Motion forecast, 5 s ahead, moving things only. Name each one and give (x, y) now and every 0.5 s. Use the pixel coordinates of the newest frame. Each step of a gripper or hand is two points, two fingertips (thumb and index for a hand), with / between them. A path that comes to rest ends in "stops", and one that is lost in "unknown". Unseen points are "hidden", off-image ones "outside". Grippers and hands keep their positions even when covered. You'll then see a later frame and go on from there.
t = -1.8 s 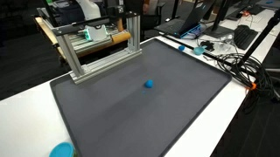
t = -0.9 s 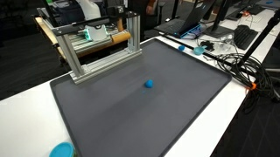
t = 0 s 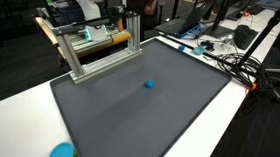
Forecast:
gripper: outside outside (110, 5)/(125, 3) (110, 9)/(125, 7) (109, 9)/(124, 7) (110, 9)/(126, 7) (111, 9)/(126, 6) (114, 9)/(128, 7) (114, 10)/(126, 8) (114, 10)/(124, 10) (114, 14)/(124, 14)

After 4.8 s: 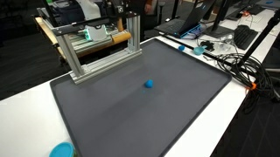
wooden hand roller: (121, 32) (121, 32) (121, 32) (121, 32) (121, 32) (122, 31) (121, 32) (122, 31) (128, 28) (140, 24) (155, 34)
human hand: (145, 10)/(147, 13) (145, 10)/(147, 13) (145, 10)/(147, 13) (146, 10)/(147, 13) (146, 9)/(147, 12) (145, 9)/(147, 12) (146, 9)/(147, 12) (146, 9)/(147, 12) (149, 10)/(151, 13) (152, 10)/(154, 13) outside
gripper: (113, 13)/(124, 13) (113, 14)/(124, 13) (110, 12)/(125, 13) (114, 14)/(123, 14) (114, 15)/(123, 13) (113, 14)/(122, 12) (113, 14)/(126, 11) (115, 15)/(122, 13) (116, 14)/(123, 13) (134, 0)/outside (153, 8)/(160, 7)

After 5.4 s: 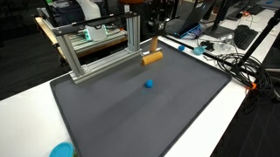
wooden hand roller: (153, 52) (155, 56) (154, 68) (150, 71) (149, 74) (149, 76) (147, 78) (144, 76) (136, 72) (138, 72) (143, 74)
blue play dough: (149, 84) (149, 84) (149, 84) (149, 84) (149, 84) (149, 85) (149, 85) (146, 83) (140, 74) (142, 76) (147, 80)
gripper: (152, 32)/(160, 30) (155, 37)/(162, 34) (150, 55)/(159, 52) (146, 56)/(155, 53) (145, 60)/(153, 57) (145, 63)/(153, 60) (143, 65)/(152, 62) (142, 63)/(150, 61) (136, 61)/(143, 58) (137, 61)/(145, 59) (142, 62)/(149, 59)

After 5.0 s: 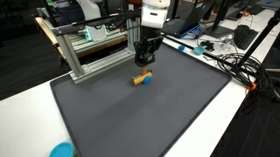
wooden hand roller: (143, 74) (150, 75) (149, 75) (147, 74) (144, 74) (147, 72) (154, 67) (155, 73) (151, 75) (146, 74) (150, 72)
blue play dough: (147, 80) (151, 83) (151, 83) (148, 82) (146, 81) (148, 80) (156, 75) (157, 80) (153, 82) (148, 81) (153, 82)
gripper: (142, 62)/(149, 59) (148, 62)/(155, 59) (147, 62)/(154, 59) (141, 68)/(150, 66) (142, 60)/(150, 58) (144, 60)/(151, 57) (152, 52)/(159, 48) (151, 61)/(158, 57) (147, 65)/(154, 62) (144, 61)/(151, 58) (147, 57)/(154, 54)

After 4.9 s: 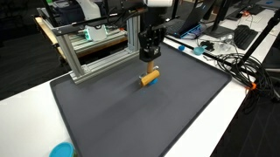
wooden hand roller: (150, 72) (147, 75) (148, 73) (155, 70) (152, 69) (147, 69) (145, 68) (146, 68) (158, 69) (157, 71) (155, 72)
gripper: (148, 57)/(154, 54) (145, 61)/(152, 58) (147, 59)/(154, 56) (153, 54)/(160, 51) (152, 55)/(161, 53) (146, 52)/(156, 52) (144, 50)/(154, 51) (144, 52)/(154, 53) (155, 52)/(165, 53) (155, 52)/(165, 55) (155, 54)/(164, 57)

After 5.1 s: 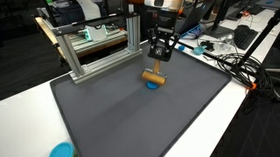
wooden hand roller: (155, 72) (153, 73) (154, 74) (153, 75) (153, 77) (152, 78) (152, 78) (152, 79) (152, 80) (148, 92) (152, 91)
gripper: (155, 54)/(164, 57) (153, 55)/(162, 58) (154, 57)/(163, 60) (154, 59)/(163, 62) (153, 61)/(162, 65) (152, 62)/(161, 66) (153, 62)/(162, 66) (151, 64)/(161, 67) (151, 65)/(160, 68) (146, 76)/(157, 79) (150, 73)/(160, 75)

